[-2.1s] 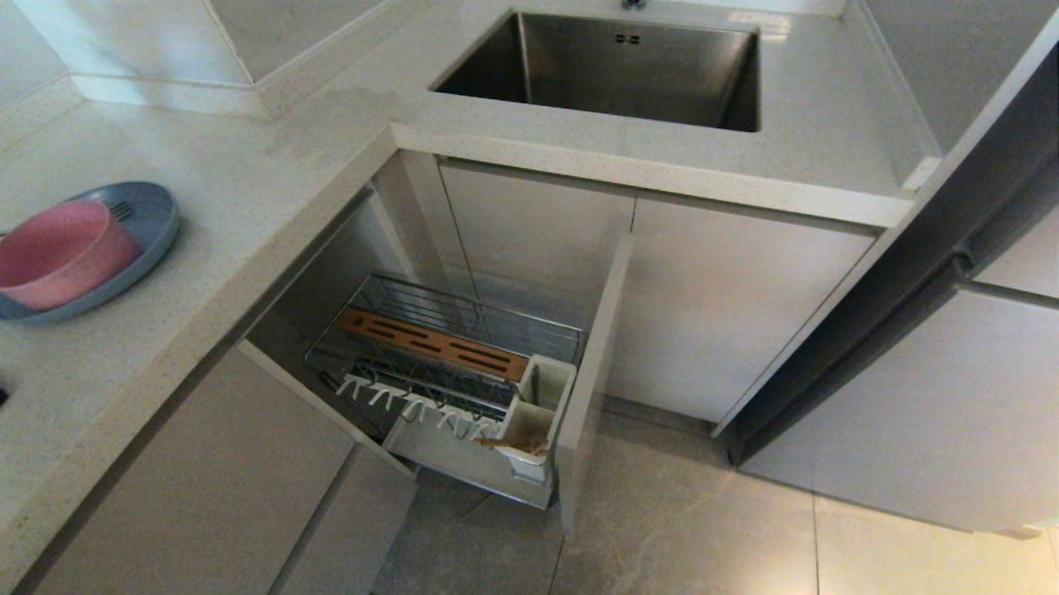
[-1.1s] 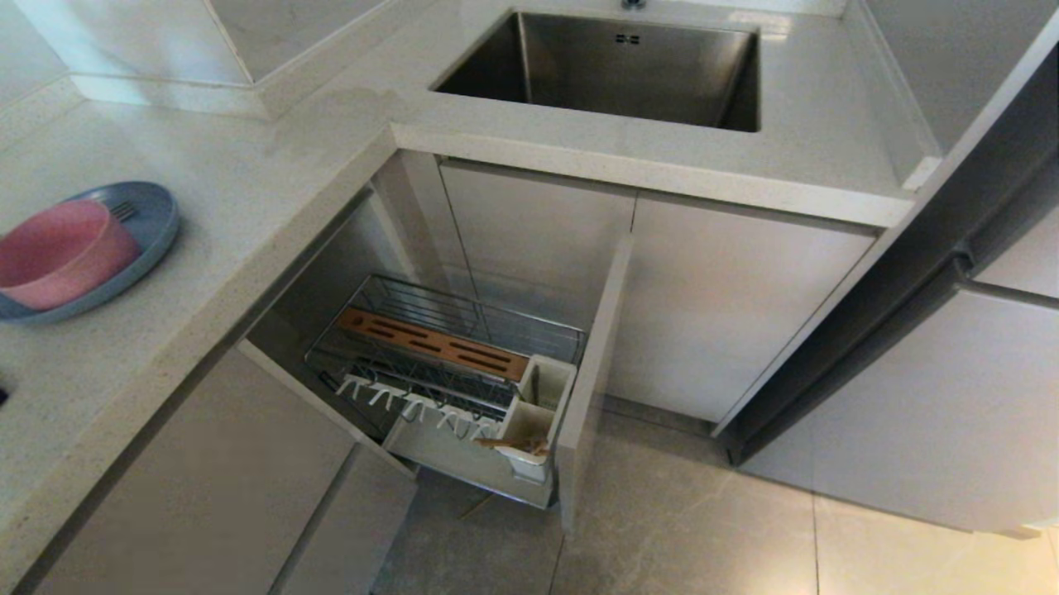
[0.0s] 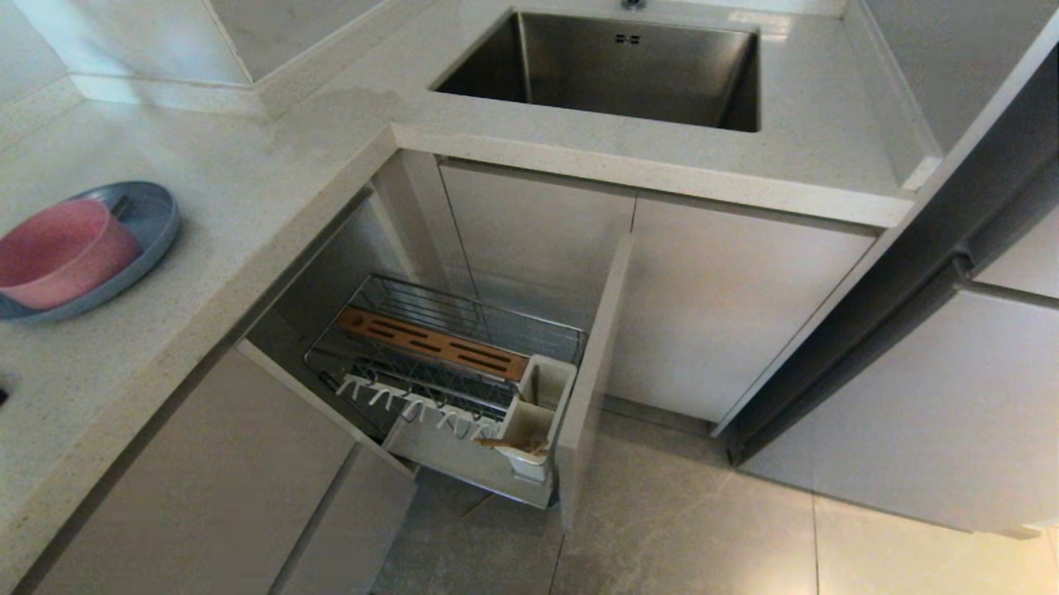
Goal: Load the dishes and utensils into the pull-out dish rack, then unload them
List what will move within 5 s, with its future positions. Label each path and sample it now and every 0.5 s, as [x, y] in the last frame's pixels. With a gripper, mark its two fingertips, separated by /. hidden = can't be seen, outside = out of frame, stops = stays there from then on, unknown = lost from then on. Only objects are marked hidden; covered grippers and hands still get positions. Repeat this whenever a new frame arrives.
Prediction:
robot's left gripper: outside outside outside [32, 84]/[33, 82] [233, 349]/[235, 348] [344, 410]/[345, 409] [412, 420]/[414, 419] [451, 427]/[453, 426] [470, 435]/[474, 433] [448, 451]/[490, 423] [446, 463]/[503, 428]

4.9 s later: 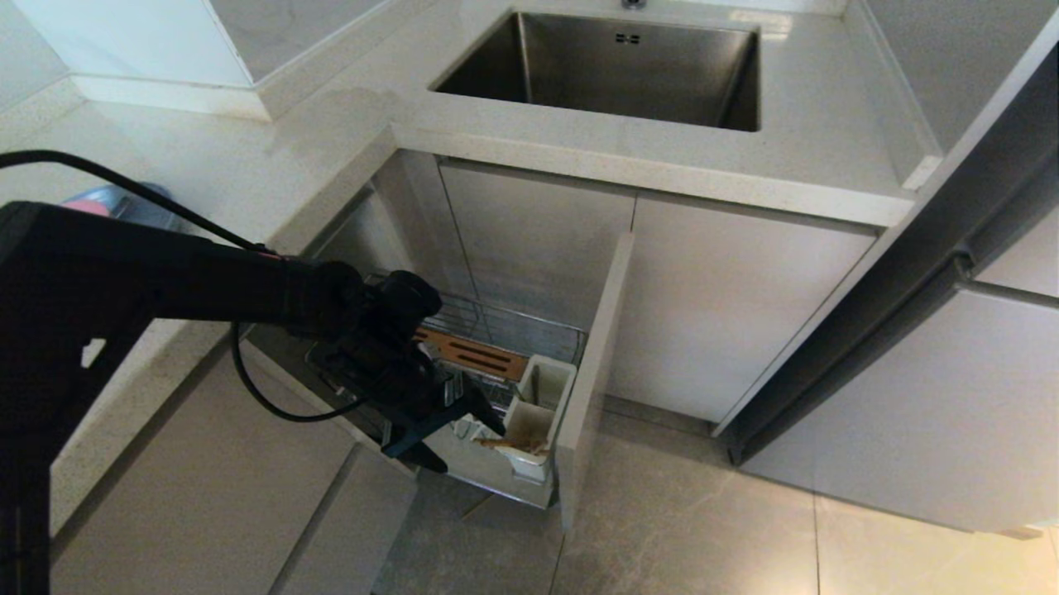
wooden chopstick: [511, 445] [511, 445] [511, 445] [511, 445] [511, 445] [511, 445] [511, 447] [510, 448] [509, 442] [501, 430] [491, 407]
robot's left gripper: [446, 463]/[501, 428] [449, 463]/[510, 426] [457, 466]/[518, 429] [470, 472]/[529, 432] [470, 477]/[530, 437] [471, 478]/[530, 437] [496, 461]/[505, 455] [497, 460]/[502, 456] [490, 432]/[495, 428] [482, 417]/[488, 414] [465, 402]/[471, 398]

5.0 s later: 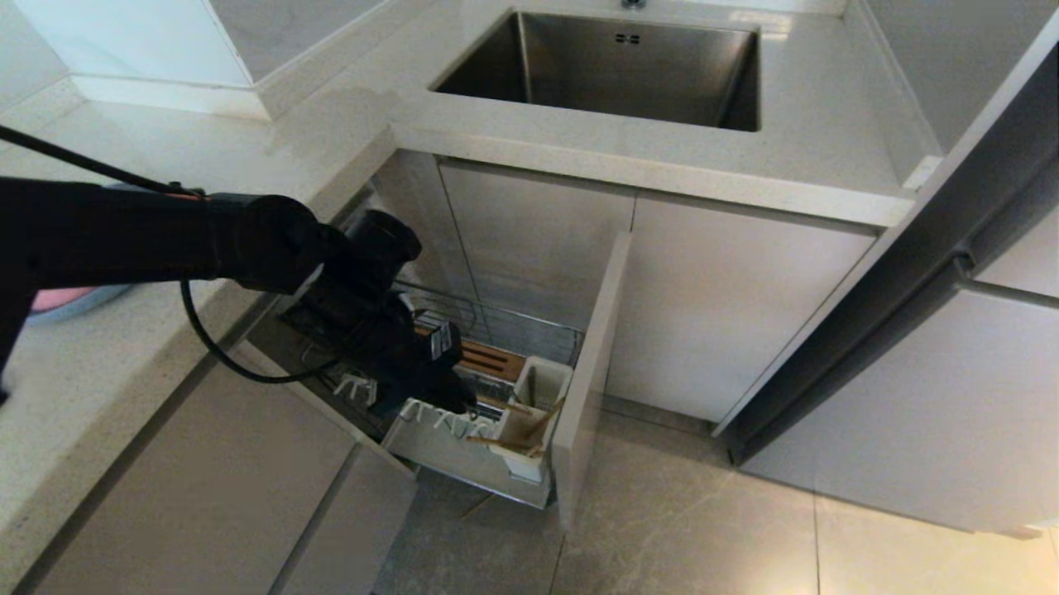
wooden chopstick: [491, 407] [472, 385] [450, 359] [394, 308] [202, 170] [56, 74] hidden hidden hidden hidden hidden
robot's left gripper: [465, 402]/[471, 398] [443, 387]/[449, 382] [406, 368]/[412, 363] [323, 330]/[329, 324] [74, 211]/[77, 200] outside outside outside outside outside outside

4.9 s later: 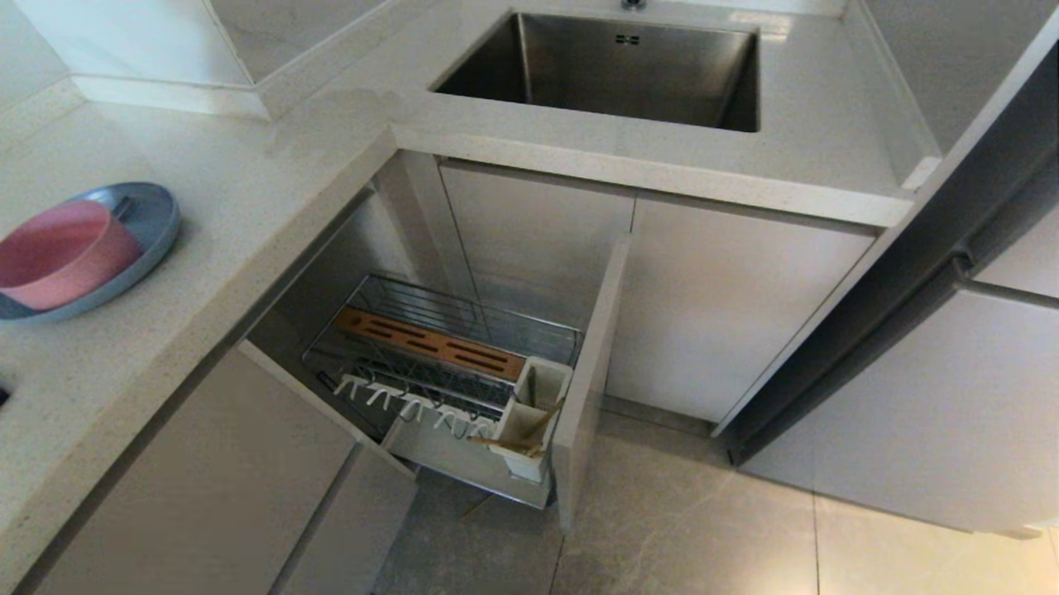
robot's left gripper: outside outside outside outside outside outside outside outside outside [55, 256]/[58, 254] [277, 401]/[279, 400]

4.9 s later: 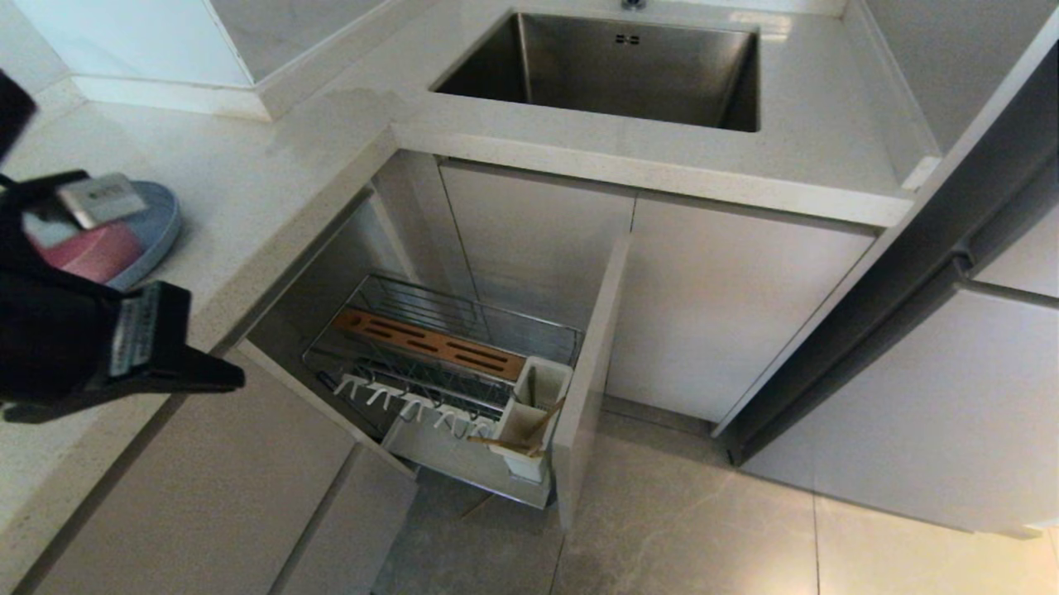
robot's left gripper: [230, 377]/[232, 376] [362, 409]/[364, 409] [414, 409]/[416, 409] [430, 420]/[467, 409] [439, 443]/[500, 416] [441, 460]/[507, 424] [444, 460]/[509, 422] [447, 465]/[512, 425] [455, 468]/[520, 429] stops

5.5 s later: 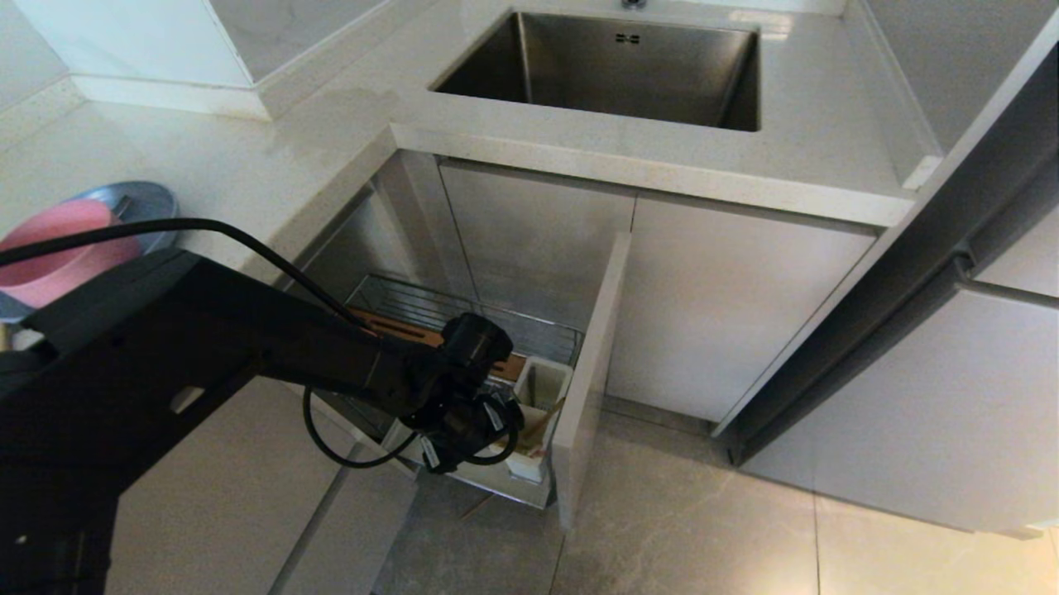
robot's left gripper: [457, 462]/[521, 424] [457, 461]/[521, 423] [476, 441]/[490, 432] [483, 437]/[485, 436] [471, 430]/[489, 418] [461, 445]/[506, 412] [460, 460]/[516, 419] [464, 469]/[523, 426] [466, 467]/[519, 428] [491, 446]/[496, 442] [487, 442]/[493, 438]

